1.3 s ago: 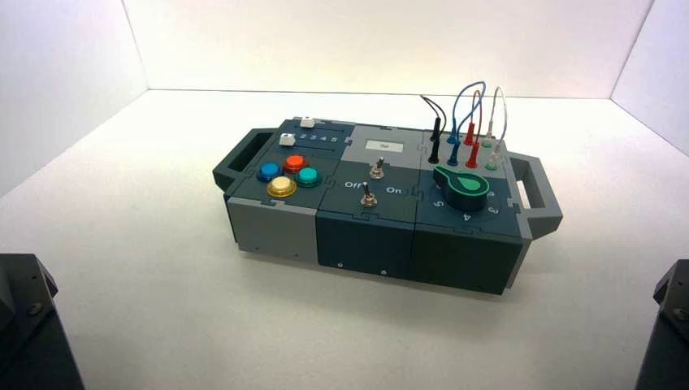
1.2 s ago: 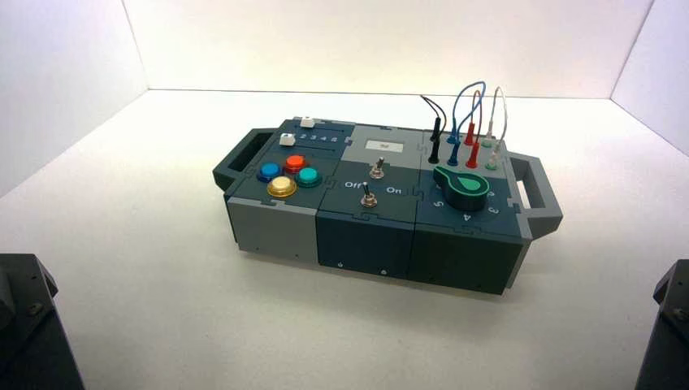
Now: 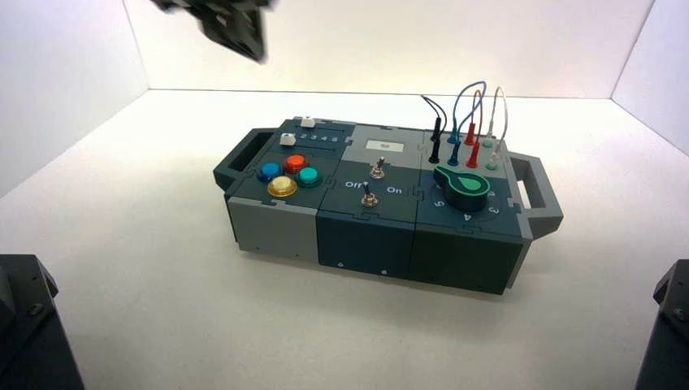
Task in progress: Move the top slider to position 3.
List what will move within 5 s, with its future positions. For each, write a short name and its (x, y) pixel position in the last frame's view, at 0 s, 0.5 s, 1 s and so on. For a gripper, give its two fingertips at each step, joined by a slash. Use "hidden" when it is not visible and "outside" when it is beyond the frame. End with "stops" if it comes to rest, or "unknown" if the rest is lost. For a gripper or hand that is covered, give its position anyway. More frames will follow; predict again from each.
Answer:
robot's left gripper: (252, 51)/(252, 51) (295, 90)/(295, 90) (301, 108)/(301, 108) (300, 113)/(300, 113) (302, 114)/(302, 114) (309, 112)/(309, 112) (310, 113)/(310, 113) (310, 113)/(310, 113) (310, 116)/(310, 116) (310, 117)/(310, 117) (267, 81)/(267, 81)

